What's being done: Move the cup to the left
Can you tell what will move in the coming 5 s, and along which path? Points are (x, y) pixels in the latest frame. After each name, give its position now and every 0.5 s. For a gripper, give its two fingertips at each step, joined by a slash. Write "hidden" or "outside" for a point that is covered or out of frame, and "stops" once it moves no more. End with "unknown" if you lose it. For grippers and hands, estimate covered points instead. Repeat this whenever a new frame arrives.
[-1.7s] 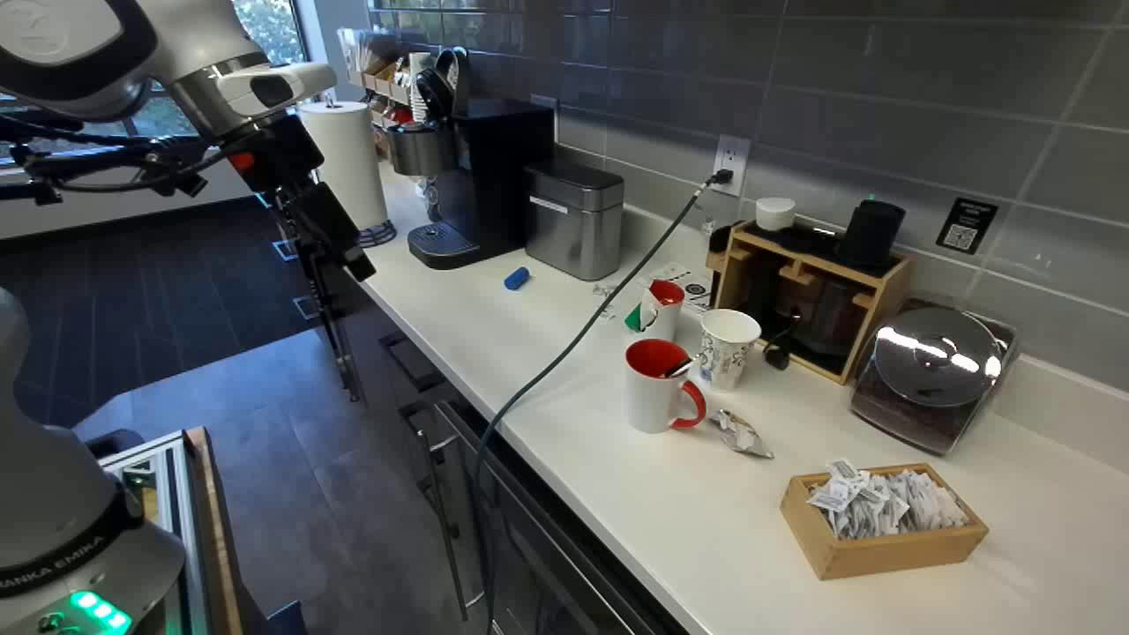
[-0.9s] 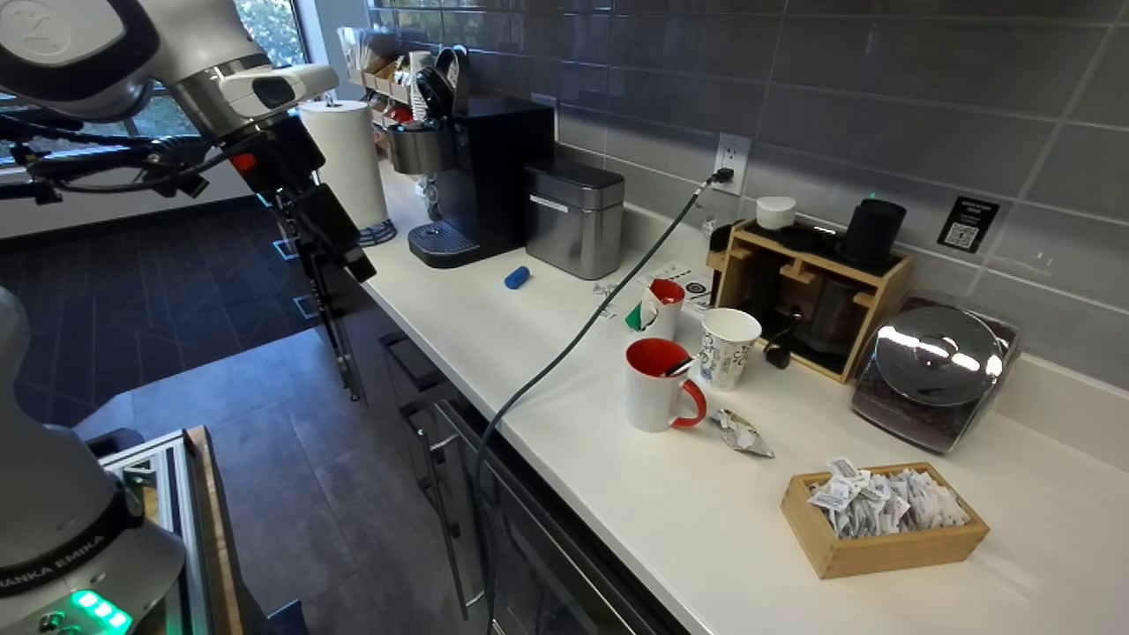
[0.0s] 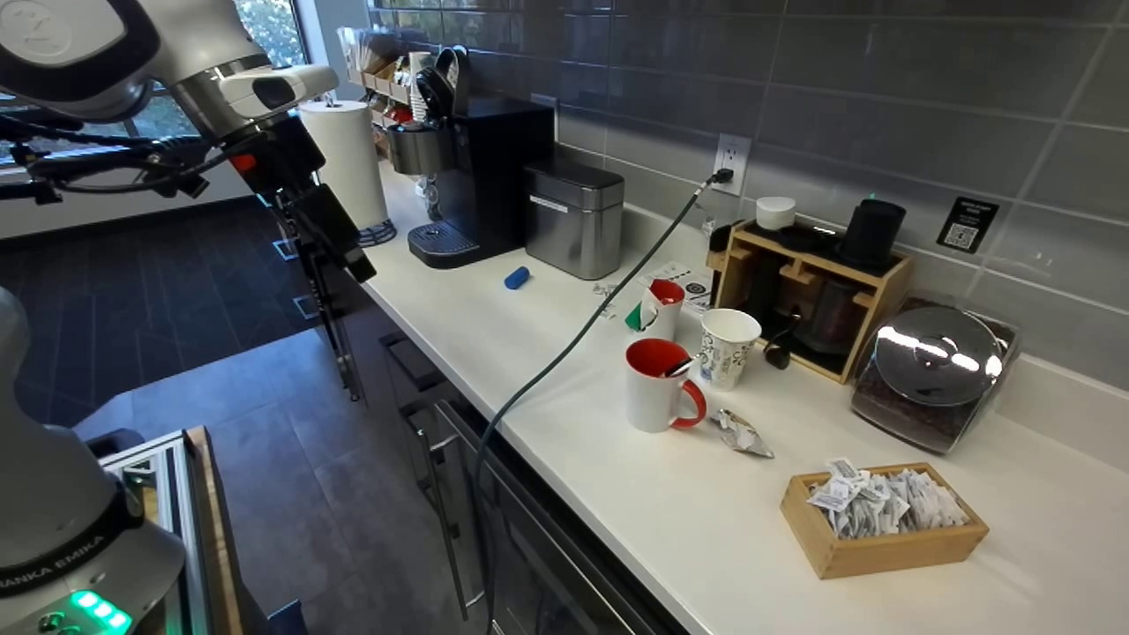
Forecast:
gripper: (372, 279)/(351, 268) (372, 279)/(351, 268) (372, 279)/(351, 268) (380, 309)/(362, 290) (404, 436)/(386, 383) (417, 440)/(394, 387) (470, 360)/(437, 329) (564, 231)/(515, 230) (646, 218)/(594, 218) stops

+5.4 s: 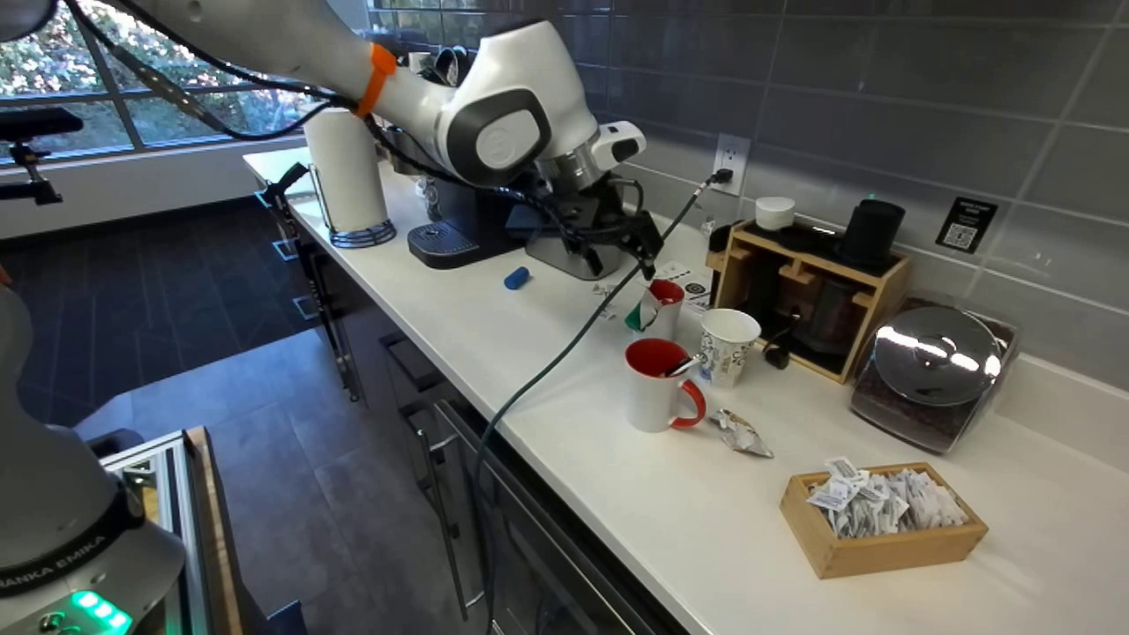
patterned paper cup: (725, 347) (725, 347) (725, 347) (729, 344) (733, 341) (717, 317) (663, 252) (585, 205) (512, 199) (503, 213) (495, 238)
gripper: (649, 274)/(600, 272) (711, 284)/(660, 285) (731, 299)/(677, 303) (729, 327)/(689, 329) (715, 328)/(706, 328) (715, 298)/(713, 298) (686, 199)/(684, 199) (556, 186)/(553, 186) (487, 175)/(485, 175) (480, 190)/(478, 190) (470, 231)/(468, 231)

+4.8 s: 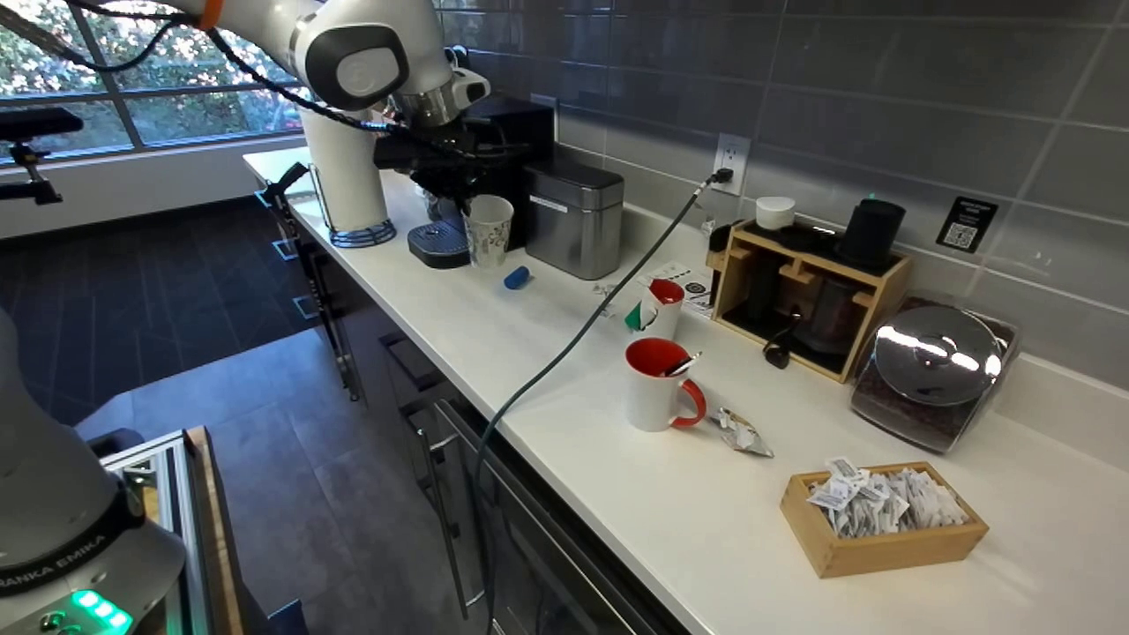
patterned paper cup: (487, 231) (507, 249) (521, 263) (527, 271) stops
gripper: (467, 216)/(465, 216) (489, 241)/(487, 241) (506, 250)/(504, 251) (522, 252)/(509, 255) (506, 205)/(466, 210) (472, 106)/(418, 115) outside outside outside outside outside

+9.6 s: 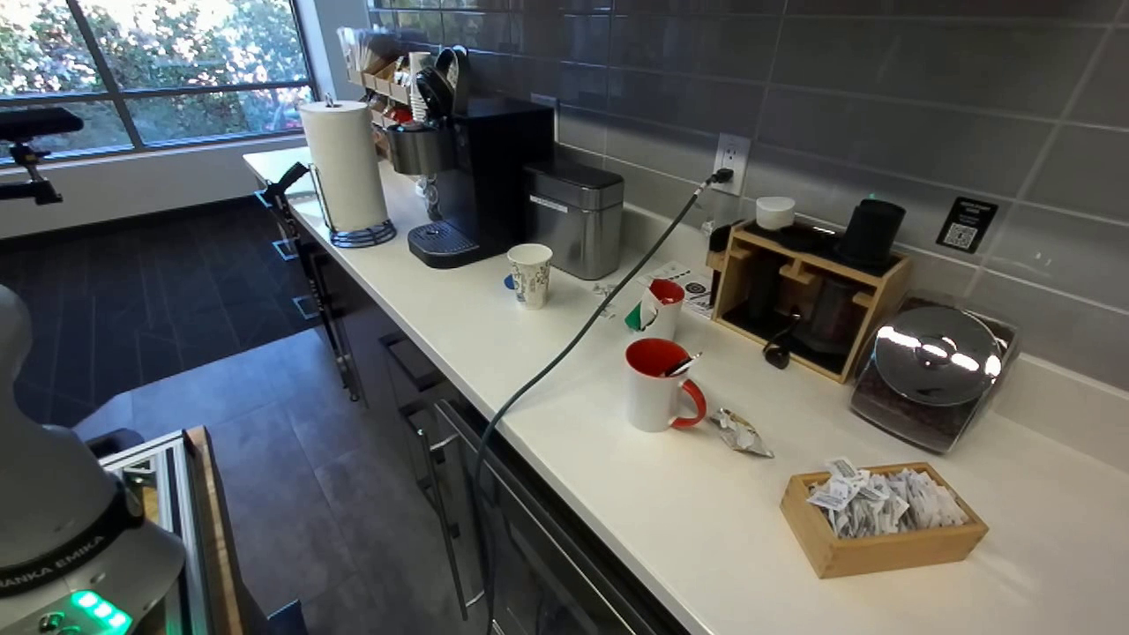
patterned paper bowl: hidden hidden (495, 10) (492, 82) (488, 155) (489, 213) (491, 266) (513, 290) (519, 302) (529, 293) (523, 310)
gripper: outside outside outside (448, 123)/(447, 124) (450, 139)/(450, 140) (441, 203)/(440, 203) (461, 249)/(461, 249) (488, 275)/(487, 275) (493, 287)/(493, 287) (505, 274)/(504, 275) (513, 275)/(507, 286)

